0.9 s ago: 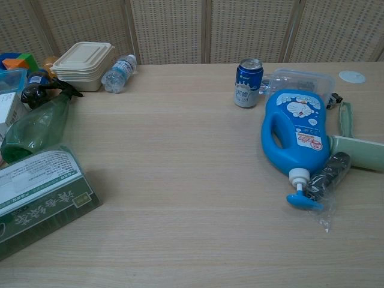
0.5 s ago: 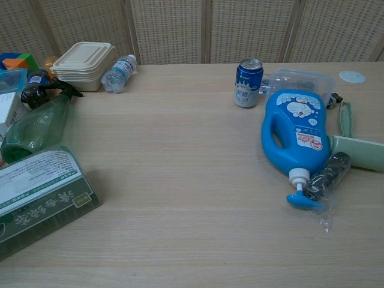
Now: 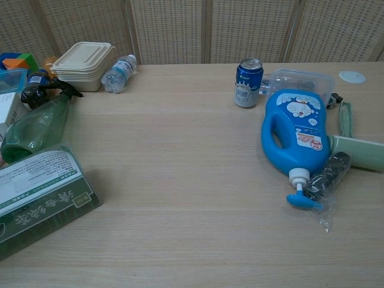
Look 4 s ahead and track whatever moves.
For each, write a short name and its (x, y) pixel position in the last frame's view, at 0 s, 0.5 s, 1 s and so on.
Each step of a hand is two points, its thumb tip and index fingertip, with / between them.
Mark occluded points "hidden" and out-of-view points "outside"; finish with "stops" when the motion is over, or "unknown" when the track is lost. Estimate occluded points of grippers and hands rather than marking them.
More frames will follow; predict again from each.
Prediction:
pale green lint roller: (356, 145) (356, 145) (356, 145) (356, 145) (356, 145) (356, 142) (359, 126) (370, 90) (382, 42)
five-fingered robot hand: outside outside (383, 153)/(366, 99) (373, 170)/(353, 116) (359, 169)/(340, 117) (358, 164)/(349, 134) (365, 149)/(357, 119) (374, 127)/(369, 95) outside

